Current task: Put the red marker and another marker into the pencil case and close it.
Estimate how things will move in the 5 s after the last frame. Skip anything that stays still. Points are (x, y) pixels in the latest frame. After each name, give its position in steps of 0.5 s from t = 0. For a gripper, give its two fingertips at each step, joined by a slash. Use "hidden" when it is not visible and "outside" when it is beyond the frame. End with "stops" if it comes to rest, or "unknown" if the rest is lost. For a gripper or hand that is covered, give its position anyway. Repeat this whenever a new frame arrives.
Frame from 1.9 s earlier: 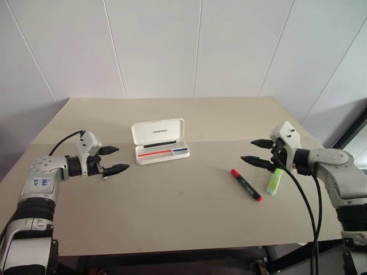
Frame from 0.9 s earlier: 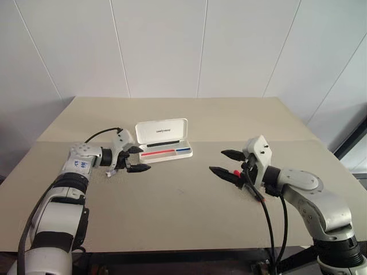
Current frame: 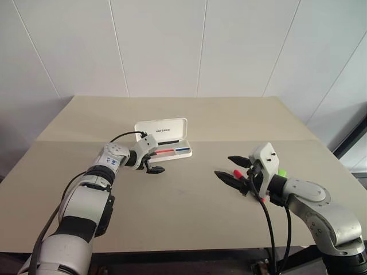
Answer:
white pencil case: (163, 141) (163, 141) (158, 140) (171, 138) (178, 155) (181, 170) (181, 174) (181, 174) (181, 174) (181, 174) (178, 175)
left gripper: (157, 154)/(165, 170) (157, 157)/(160, 164) (157, 158)/(159, 162) (166, 157)/(168, 161) (169, 175)/(170, 179) (171, 191)/(173, 195) (172, 195)/(173, 200) (175, 195)/(176, 207) (175, 195)/(178, 220) (173, 176)/(180, 201) (170, 174)/(175, 199)
right gripper: (228, 158)/(214, 171) (230, 158)/(216, 171) (230, 154)/(217, 168) (230, 155)/(216, 169) (232, 160)/(220, 175) (238, 176)/(229, 195) (239, 183)/(233, 206) (241, 182)/(234, 203) (241, 180)/(234, 201) (237, 181)/(231, 203) (247, 166)/(237, 180)

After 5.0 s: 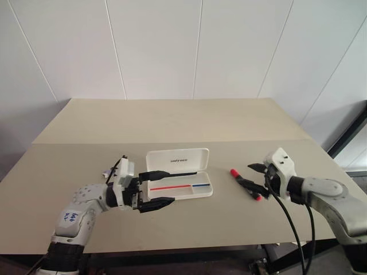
red and black marker: (246, 186) (246, 186) (244, 185) (234, 175) (223, 165) (203, 171) (180, 175) (173, 179) (172, 183) stops
small purple and white eraser: (110, 172) hidden hidden hidden (99, 176) stops
left gripper: (170, 174)/(175, 199) (153, 162)/(159, 186) (142, 163)/(146, 188) (136, 165)/(139, 188) (130, 166)/(133, 189) (121, 169)/(124, 192) (116, 168)/(122, 190) (117, 166)/(123, 189) (120, 165)/(126, 187) (130, 166)/(134, 190) (143, 167)/(144, 195)
right gripper: (247, 166)/(237, 180) (245, 171)/(233, 181) (244, 176)/(233, 183) (230, 168)/(223, 173) (217, 159)/(214, 164) (197, 166)/(194, 170) (173, 171)/(171, 176) (167, 170)/(166, 181) (168, 167)/(167, 188) (207, 170)/(200, 185) (255, 173)/(242, 181)

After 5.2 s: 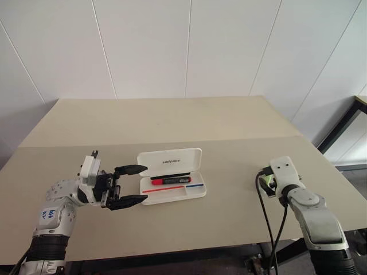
green highlighter: (266, 179) (266, 179) (265, 180) (263, 179) (257, 176) (219, 172) (178, 185) (160, 190) (160, 195) (162, 195) (164, 196)
left gripper: (148, 168)/(148, 197) (146, 169)/(146, 197) (145, 168)/(145, 196) (144, 167)/(144, 195) (142, 168)/(143, 196) (136, 173)/(137, 200) (131, 177)/(133, 204) (128, 177)/(130, 205) stops
right gripper: (274, 175)/(259, 179) (278, 174)/(264, 174) (275, 174)/(261, 174) (270, 175)/(257, 175) (261, 171)/(250, 174) (218, 165)/(212, 173) (175, 178)/(172, 190) (154, 183)/(154, 196) (153, 187)/(154, 200) (155, 183)/(157, 200) (158, 179)/(161, 200)

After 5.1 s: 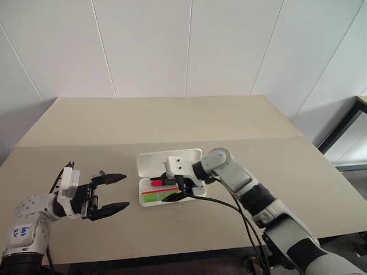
white pencil case: (173, 177) (173, 177) (173, 177) (173, 177) (173, 177) (173, 177) (175, 176) (178, 176) stops
green highlighter: (165, 196) (165, 196) (165, 196) (165, 196) (165, 196) (165, 196) (168, 195) (171, 194) stops
small purple and white eraser: (99, 176) (99, 176) (99, 176) (99, 176) (98, 176) (98, 177) (122, 158) (153, 142) (184, 162) (201, 182) (204, 183)
left gripper: (127, 176)/(130, 203) (110, 161)/(123, 180) (101, 155)/(119, 166) (103, 162)/(119, 171) (101, 168)/(114, 175) (101, 173)/(106, 177) (125, 156)/(128, 159) (157, 140)/(160, 144) (188, 160)/(191, 165) (204, 179)/(207, 185) (207, 179)/(210, 185)
right gripper: (158, 178)/(161, 200) (180, 177)/(180, 202) (200, 165)/(197, 188) (217, 157)/(213, 179) (224, 156)/(221, 178) (224, 155)/(220, 176) (224, 153)/(220, 174) (225, 152)/(222, 173) (231, 160)/(228, 182) (234, 175)/(233, 199) (236, 184)/(236, 209)

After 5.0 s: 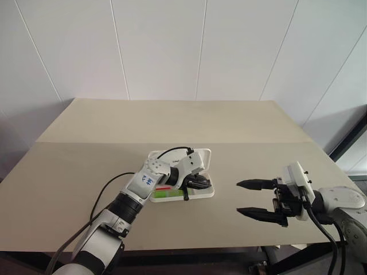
white pencil case: (181, 176) (181, 176) (181, 176) (181, 176) (181, 176) (181, 176) (181, 176) (181, 176) (181, 182) (181, 185) (180, 186)
small purple and white eraser: (204, 183) (205, 185) (204, 187) (202, 190) (202, 191) (202, 191) (202, 191) (202, 191) (202, 191) hidden hidden
left gripper: (207, 179)/(210, 185) (208, 182)/(211, 187) (207, 182)/(210, 190) (206, 176)/(211, 192) (197, 152)/(206, 174) (167, 125)/(175, 139) (141, 129)/(143, 132) (146, 147)/(148, 148) (159, 162)/(161, 164) (161, 174)/(162, 177) (161, 186)/(161, 189)
right gripper: (236, 184)/(236, 209) (245, 183)/(244, 207) (248, 182)/(246, 203) (248, 179)/(246, 200) (246, 172)/(243, 193) (242, 158)/(238, 178) (238, 153)/(235, 173) (239, 155)/(236, 175) (253, 155)/(251, 173) (257, 149)/(255, 167) (257, 142)/(257, 160)

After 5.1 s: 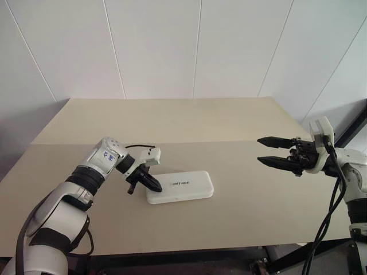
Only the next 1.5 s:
left gripper: (161, 188)/(161, 191) (173, 167)/(174, 170) (163, 156)/(166, 167) (153, 158)/(153, 181)
right gripper: (257, 140)/(257, 158) (255, 140)/(256, 160) (254, 155)/(256, 176) (257, 156)/(259, 177)

